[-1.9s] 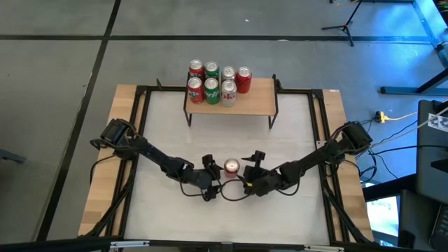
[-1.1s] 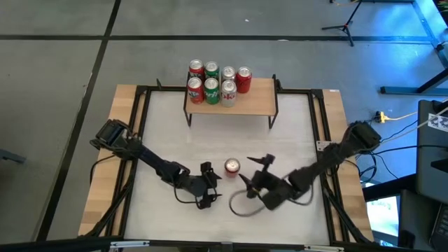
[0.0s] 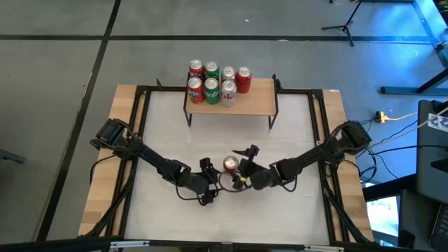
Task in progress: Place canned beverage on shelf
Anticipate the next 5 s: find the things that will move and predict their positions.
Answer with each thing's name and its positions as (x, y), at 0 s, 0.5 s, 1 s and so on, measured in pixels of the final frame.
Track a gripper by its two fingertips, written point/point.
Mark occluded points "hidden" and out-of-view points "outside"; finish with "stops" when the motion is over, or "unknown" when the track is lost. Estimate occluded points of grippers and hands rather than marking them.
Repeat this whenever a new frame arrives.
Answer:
red soda can: (231, 166) (230, 167) (231, 166) (238, 153) (249, 117) (251, 95) (245, 97) stops
robot's right gripper: (225, 167)/(232, 151) (223, 171)/(230, 156) (223, 171)/(228, 157) (233, 158)/(238, 143) (241, 120)/(248, 106) (244, 97)/(251, 85) (239, 97)/(246, 85) (237, 96)/(245, 84) (236, 95)/(246, 81) (236, 96)/(245, 81) (251, 94)/(261, 78)

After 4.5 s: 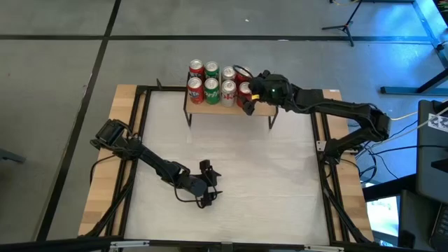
robot's left gripper: (221, 176)/(222, 191) (221, 176)/(222, 191) (222, 176)/(223, 191) (222, 174)/(223, 189) (222, 175)/(223, 190) (224, 180)/(224, 193) (215, 173)/(214, 177) (196, 146)/(196, 148) (185, 141)/(185, 142) (180, 145)/(179, 146) (177, 134)/(178, 135)
robot's right gripper: (236, 96)/(245, 81) (251, 94)/(261, 78) (254, 110)/(261, 98) (252, 100)/(255, 96) (254, 99)/(257, 95) (265, 127)/(267, 123) (271, 145)/(271, 140) (281, 144)/(281, 139) (285, 148)/(284, 143) (283, 155)/(282, 150) (283, 156)/(282, 151)

